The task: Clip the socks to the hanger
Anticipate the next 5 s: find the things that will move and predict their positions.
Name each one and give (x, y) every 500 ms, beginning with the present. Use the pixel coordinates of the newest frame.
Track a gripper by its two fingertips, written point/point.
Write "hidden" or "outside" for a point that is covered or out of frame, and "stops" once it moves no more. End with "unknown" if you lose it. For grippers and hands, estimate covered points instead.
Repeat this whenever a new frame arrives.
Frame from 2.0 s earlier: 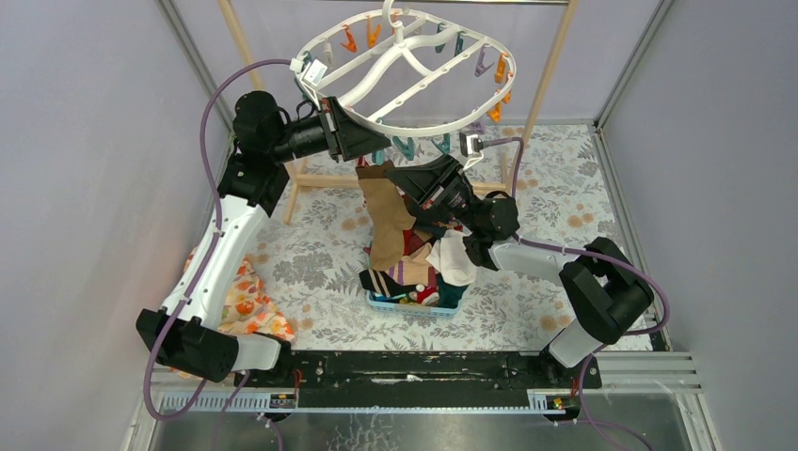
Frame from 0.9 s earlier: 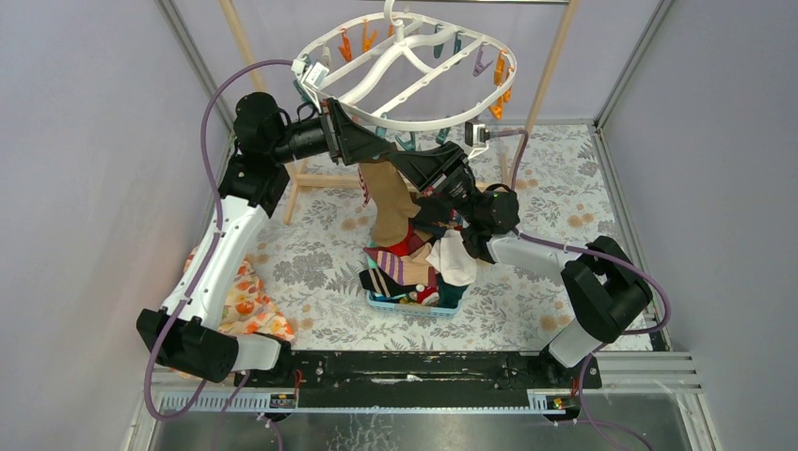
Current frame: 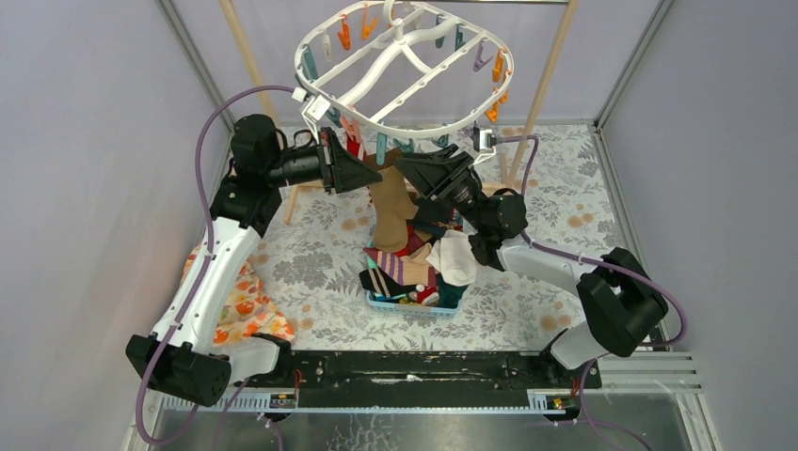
brown sock: (390, 203) (388, 201) (375, 203) (379, 181) (381, 170) (371, 177) (366, 183) (366, 184) (367, 179) (372, 177) (375, 177)
white round clip hanger: (404, 70) (403, 70) (400, 66) (384, 59) (376, 61) (378, 62) (375, 61) (383, 61) (395, 63) (416, 65) (423, 66)
red and white striped sock: (357, 166) (356, 164) (352, 152) (351, 158) (357, 173) hidden (338, 159) (347, 163) (344, 157) hidden hidden
robot's left gripper: (381, 173)/(382, 175) (379, 172)/(379, 172) (374, 164)/(374, 164) (351, 148)/(369, 154) (341, 138)/(366, 147) (361, 138)/(385, 145) (371, 138)/(393, 143) (375, 136)/(394, 140) (377, 131)/(388, 133) stops
robot's right gripper: (396, 158)/(393, 152) (405, 168)/(411, 162) (395, 142)/(398, 139) (396, 142)/(398, 141) (381, 152)/(384, 150) (378, 155)/(383, 154) (378, 153)/(383, 151) (374, 151)/(379, 149) (368, 151)/(373, 149) (379, 172)/(403, 164) (419, 220)/(448, 213)

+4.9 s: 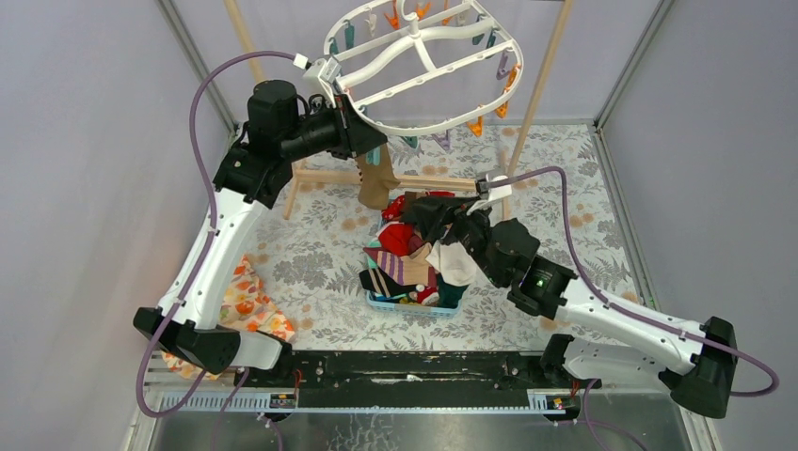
white sock: (453, 258) (451, 259) (450, 260) (428, 261) (404, 269) (399, 273) (404, 281) (413, 299) (416, 305) (412, 306) (407, 339)
robot's right gripper: (414, 206)/(443, 198) (428, 250)/(453, 244) (441, 258)/(451, 256) (428, 254)/(428, 254) (401, 261)/(422, 252) (399, 253)/(417, 246) (403, 245)/(403, 245) (413, 276)/(416, 274) (412, 297)/(424, 285) (398, 277)/(402, 272) (396, 314)/(407, 303)

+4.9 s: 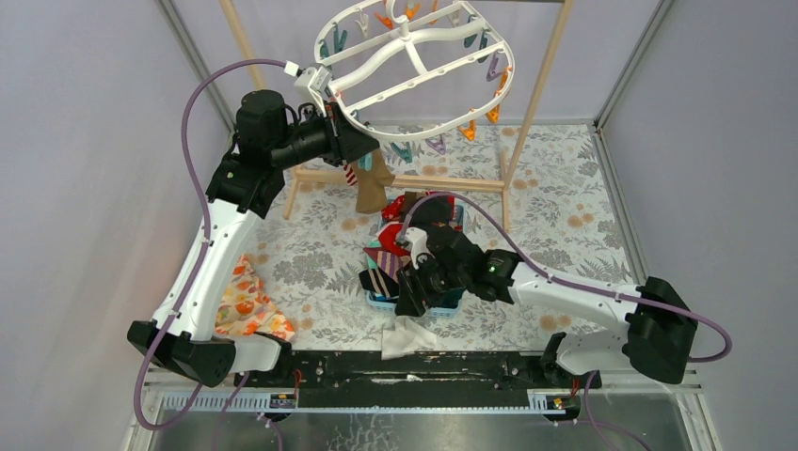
white sock: (408, 338) (406, 348) (410, 341) (408, 336) (408, 335) (389, 308) (364, 274) (360, 246) (360, 225) (361, 213) (361, 210)
white round clip hanger: (414, 69) (414, 69) (413, 69) (413, 69) (412, 69) (415, 70) (420, 72) (426, 72) stops
robot's right gripper: (397, 312)/(408, 300) (396, 341)/(404, 323) (417, 370)/(410, 342) (409, 364)/(397, 345) (394, 356)/(394, 356) (371, 278)/(371, 278) (366, 247)/(366, 247) (362, 218)/(362, 218) (367, 199)/(367, 199) (367, 194)/(367, 194) (367, 187)/(367, 187)

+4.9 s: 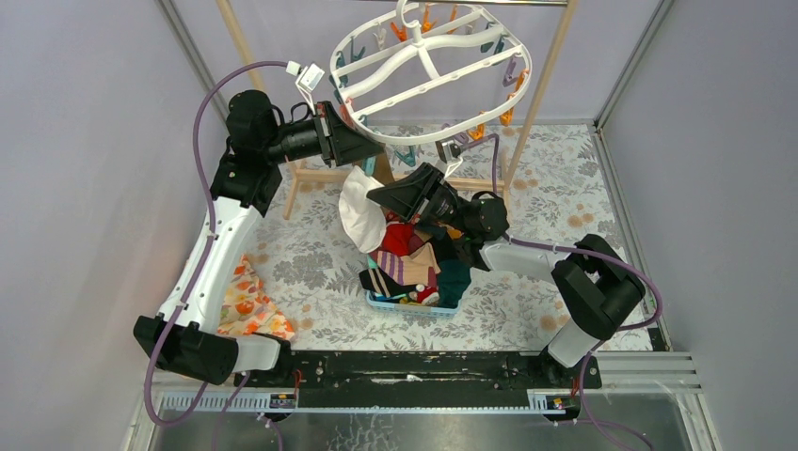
white sock: (362, 211) (360, 207) (358, 206) (359, 206) (360, 205) (359, 194) (370, 193) (373, 192) (369, 192) (356, 180) (349, 178)
robot's left gripper: (383, 146)/(384, 147) (382, 147)/(383, 147) (381, 146)/(382, 147) (380, 146)/(381, 147) (380, 146)/(381, 146) (378, 143)/(383, 147) (370, 155)/(380, 166) (372, 168)/(372, 168) (366, 165)/(366, 165) (352, 152)/(352, 152) (348, 153)/(348, 153)
robot's right gripper: (368, 190)/(368, 190) (366, 185)/(366, 185) (367, 182)/(367, 182) (369, 179)/(369, 179) (370, 174)/(370, 174) (372, 167)/(372, 167) (386, 167)/(386, 163) (392, 183)/(400, 174) (421, 174)/(443, 169) (410, 165)/(431, 149) (401, 169)/(417, 156)

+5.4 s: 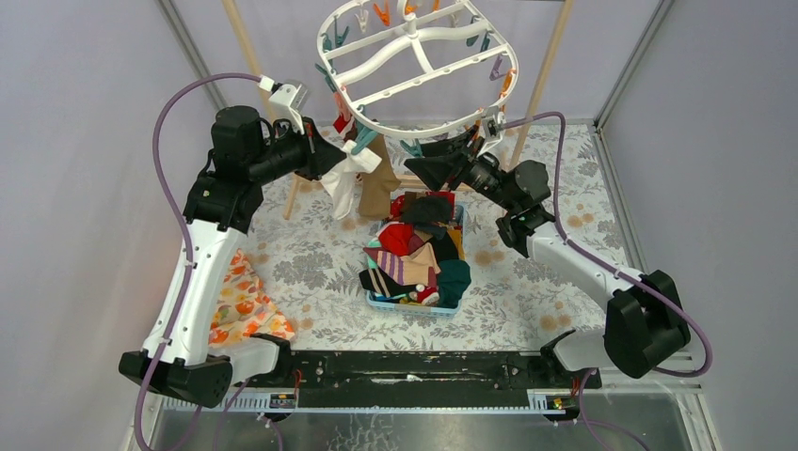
brown sock: (377, 179) (373, 179) (367, 176) (366, 176) (364, 177) (363, 178) (365, 172) (370, 163) stops
white sock: (348, 177) (374, 174) (388, 172) (380, 173) (373, 173) (365, 174) (361, 173) (361, 171) (363, 172) stops
red and white striped sock: (345, 140) (349, 143) (345, 141) hidden hidden hidden hidden (363, 115) stops
robot's left gripper: (346, 152)/(346, 152) (344, 151)/(347, 152) (340, 150)/(359, 158) (366, 151)/(383, 160) (373, 136)/(392, 143) (370, 133)/(389, 137) (376, 131)/(389, 133) (381, 132)/(381, 132) (381, 134)/(381, 134) (384, 138)/(384, 138) (385, 141)/(385, 141)
robot's right gripper: (406, 160)/(416, 146) (407, 153)/(409, 150) (400, 150)/(402, 148) (384, 149)/(387, 147) (379, 151)/(383, 150) (377, 149)/(380, 147) (374, 148)/(377, 146) (367, 164)/(391, 151) (404, 204)/(426, 197) (423, 257)/(440, 252) (412, 258)/(429, 249)

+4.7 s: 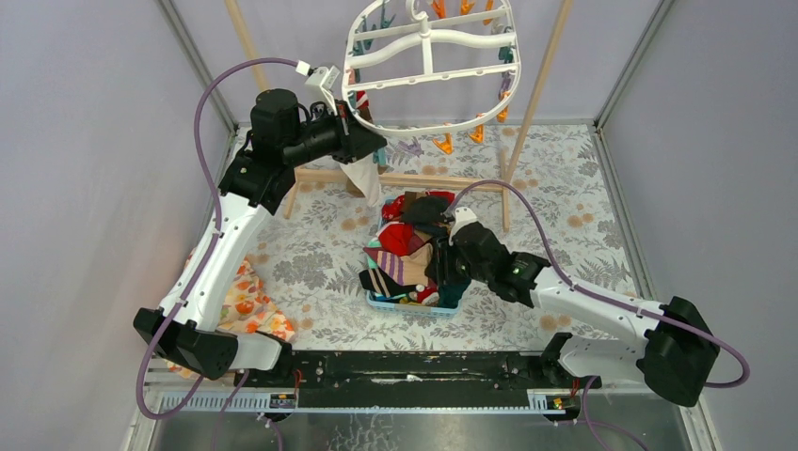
tan sock with purple stripes: (407, 268) (407, 268) (407, 268) (406, 268) (399, 267) (404, 266) (415, 265) (416, 265) (415, 263) (405, 247) (395, 232)
robot's right gripper: (427, 272)/(440, 268) (385, 249)/(399, 237) (355, 253)/(363, 242) (366, 252)/(368, 250) (367, 243)/(367, 243) (384, 251)/(384, 251) (430, 244)/(433, 244) (418, 240)/(425, 239) (413, 238)/(413, 238) (395, 199)/(395, 199) (389, 181)/(389, 181)

